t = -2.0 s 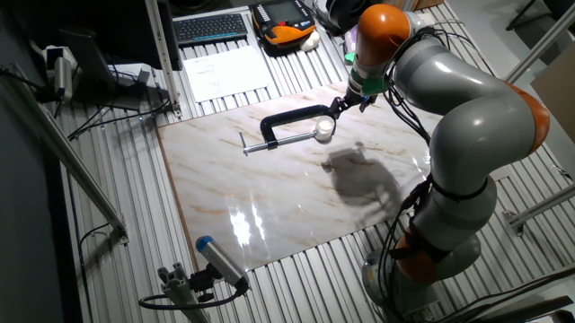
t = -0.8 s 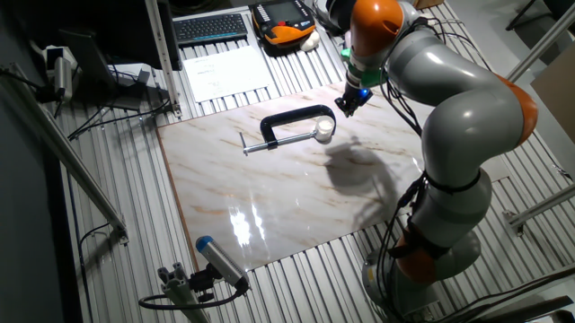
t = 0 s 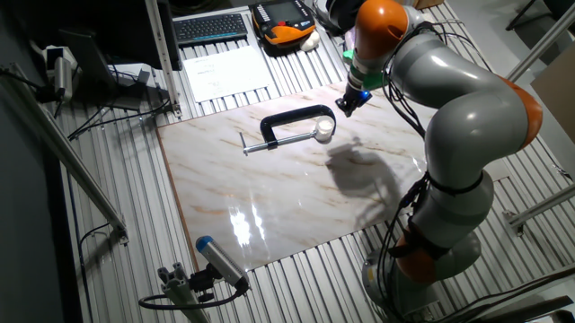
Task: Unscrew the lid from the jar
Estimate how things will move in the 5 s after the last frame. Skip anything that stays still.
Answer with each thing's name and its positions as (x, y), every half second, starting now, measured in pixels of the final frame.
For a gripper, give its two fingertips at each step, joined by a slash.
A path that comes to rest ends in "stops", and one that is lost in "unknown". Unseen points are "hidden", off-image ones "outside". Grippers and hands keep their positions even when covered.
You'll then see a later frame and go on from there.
gripper: (346, 114)/(346, 114) (344, 115)/(344, 115) (342, 115)/(342, 115) (339, 115)/(339, 115) (334, 116)/(334, 116) (332, 117)/(332, 117) stops

